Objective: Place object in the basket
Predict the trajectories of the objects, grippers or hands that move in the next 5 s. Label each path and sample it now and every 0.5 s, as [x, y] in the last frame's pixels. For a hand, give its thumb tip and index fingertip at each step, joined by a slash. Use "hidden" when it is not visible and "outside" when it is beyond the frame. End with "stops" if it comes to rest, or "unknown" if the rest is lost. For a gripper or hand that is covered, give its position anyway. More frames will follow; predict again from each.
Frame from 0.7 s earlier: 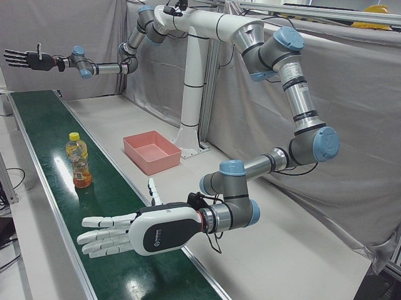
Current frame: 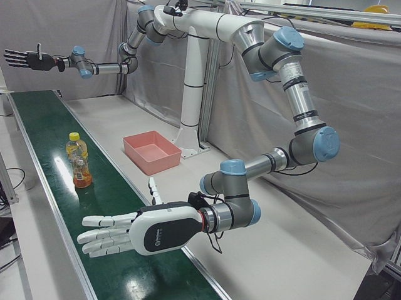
right robot hand: [151, 178]/[83, 221] [147, 177]/[79, 219] [142, 174]/[74, 212] [136, 168]/[68, 201] [128, 163]/[61, 193] [119, 158]/[54, 185] [111, 153]/[48, 176] [106, 150]/[44, 171] [101, 146]/[41, 165] [96, 142]/[40, 160] [94, 142]/[54, 156]

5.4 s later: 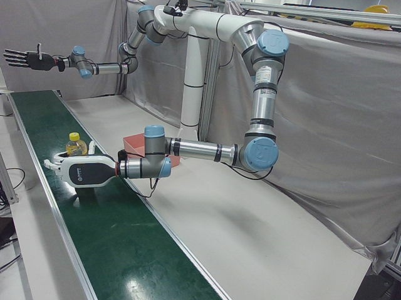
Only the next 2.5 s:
yellow-capped drink bottle: [79, 161] [83, 152] [94, 135] [113, 125] [128, 125] [137, 127]
right robot hand: [93, 142]/[65, 153] [93, 135]/[71, 144] [103, 122]/[84, 129] [121, 114]/[105, 120] [135, 116]/[121, 120] [143, 118]/[130, 122]

